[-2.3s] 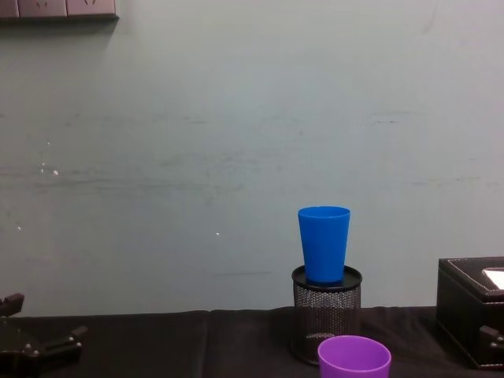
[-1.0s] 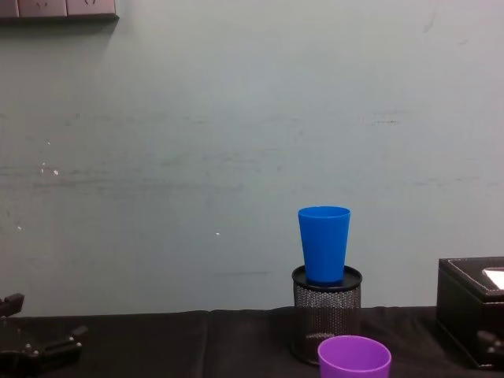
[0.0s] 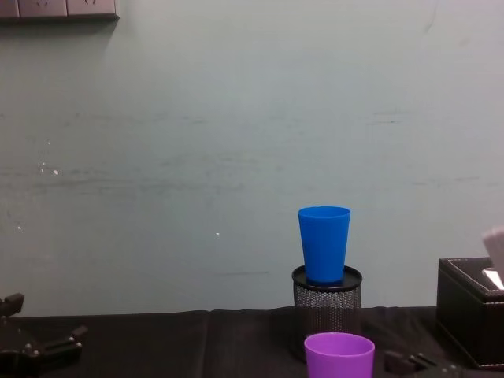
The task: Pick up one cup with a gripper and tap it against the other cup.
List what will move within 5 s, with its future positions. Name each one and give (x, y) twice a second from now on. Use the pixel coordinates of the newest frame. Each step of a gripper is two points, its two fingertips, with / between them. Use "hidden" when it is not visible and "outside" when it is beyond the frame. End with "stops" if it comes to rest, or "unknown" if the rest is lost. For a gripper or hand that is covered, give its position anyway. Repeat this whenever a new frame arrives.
purple plastic cup: (339, 368) (334, 367) (324, 367) (332, 352) (342, 336) (362, 315) (370, 308) stops
robot's right gripper: outside/(383, 359) (304, 376)/(360, 350) (288, 376)/(344, 349) (293, 366)/(337, 346) (315, 320)/(357, 300) (337, 292)/(378, 275) (335, 294)/(376, 277) stops

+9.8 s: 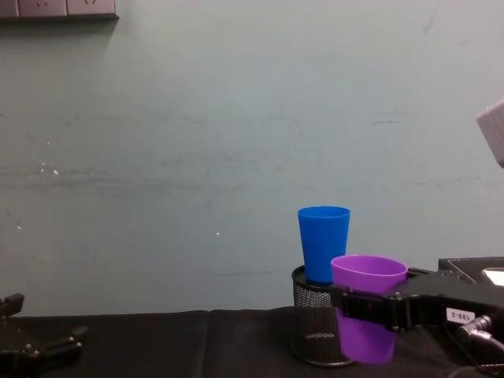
purple plastic cup: (368, 309) (367, 307) (358, 292) (346, 274) (346, 268) (347, 260) (348, 255) stops
robot's right gripper: (334, 295)/(375, 278) (334, 295)/(375, 278) (326, 281)/(364, 265) (311, 259)/(348, 246) (314, 258)/(351, 247) (320, 248)/(357, 238) (319, 243)/(356, 233) stops

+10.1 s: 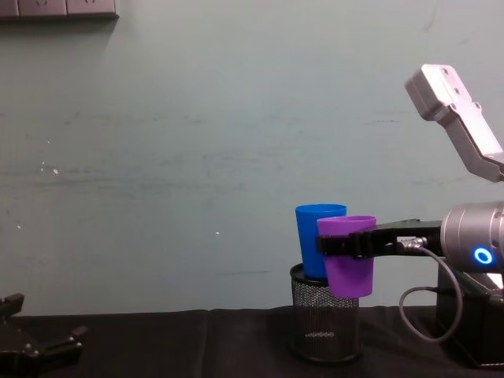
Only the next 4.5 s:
purple plastic cup: (348, 255) (348, 255) (348, 255) (348, 256) (348, 260) (347, 263) (353, 286) (357, 345) (362, 368) (363, 371)
robot's right gripper: (319, 244)/(356, 234) (319, 244)/(356, 234) (319, 244)/(356, 234) (319, 244)/(356, 234) (319, 244)/(356, 234) (319, 244)/(356, 234) (320, 276)/(359, 261) (324, 342)/(366, 319) (320, 375)/(370, 347) (382, 301)/(445, 279)

